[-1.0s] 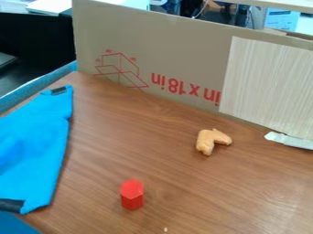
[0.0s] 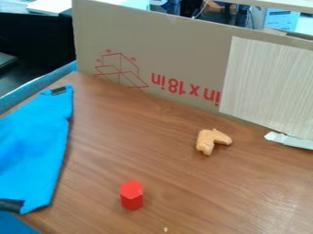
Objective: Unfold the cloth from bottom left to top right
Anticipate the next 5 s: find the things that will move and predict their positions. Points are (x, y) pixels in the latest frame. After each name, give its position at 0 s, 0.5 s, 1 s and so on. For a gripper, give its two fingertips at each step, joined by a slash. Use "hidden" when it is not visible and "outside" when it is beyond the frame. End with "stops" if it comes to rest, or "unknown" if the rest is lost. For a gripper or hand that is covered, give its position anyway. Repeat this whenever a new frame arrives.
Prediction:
black robot gripper: outside outside outside outside outside outside outside outside outside (24, 116)/(37, 115) (64, 117)/(75, 117)

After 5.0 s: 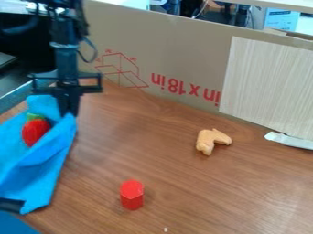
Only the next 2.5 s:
blue cloth: (32, 152) (45, 147) (65, 151) (81, 154) stops
red toy strawberry: (37, 131) (38, 131) (37, 132) (37, 133) (43, 133) (45, 133)
black robot gripper: (64, 117)/(75, 117) (101, 119)/(111, 118) (133, 121)/(143, 120) (158, 126)/(169, 126) (159, 143)/(174, 145) (145, 136)/(174, 138)

